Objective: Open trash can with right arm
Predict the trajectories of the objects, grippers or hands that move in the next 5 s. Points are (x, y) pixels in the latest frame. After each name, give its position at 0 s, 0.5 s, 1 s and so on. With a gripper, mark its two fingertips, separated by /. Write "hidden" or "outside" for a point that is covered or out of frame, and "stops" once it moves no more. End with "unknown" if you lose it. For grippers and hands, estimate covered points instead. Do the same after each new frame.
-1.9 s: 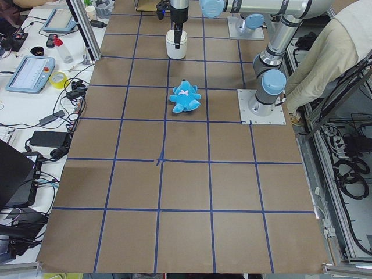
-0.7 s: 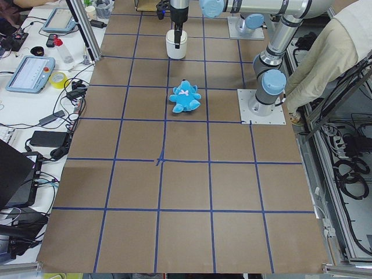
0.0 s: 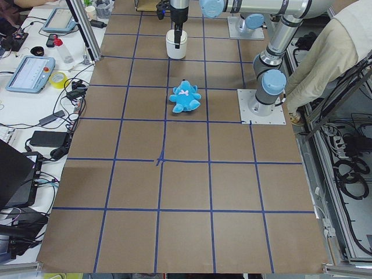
robot's right gripper: outside outside outside (175, 7)/(175, 7) (172, 18)/(172, 18) (172, 22)/(172, 22) (172, 26)/(172, 26) (175, 30)/(175, 30) (177, 33)/(177, 33) stops

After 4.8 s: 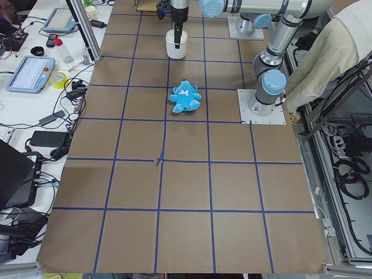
robot's right gripper: (178, 34)/(178, 34) (177, 27)/(177, 27) (180, 12)/(180, 12) (169, 0)/outside outside outside outside outside outside outside outside

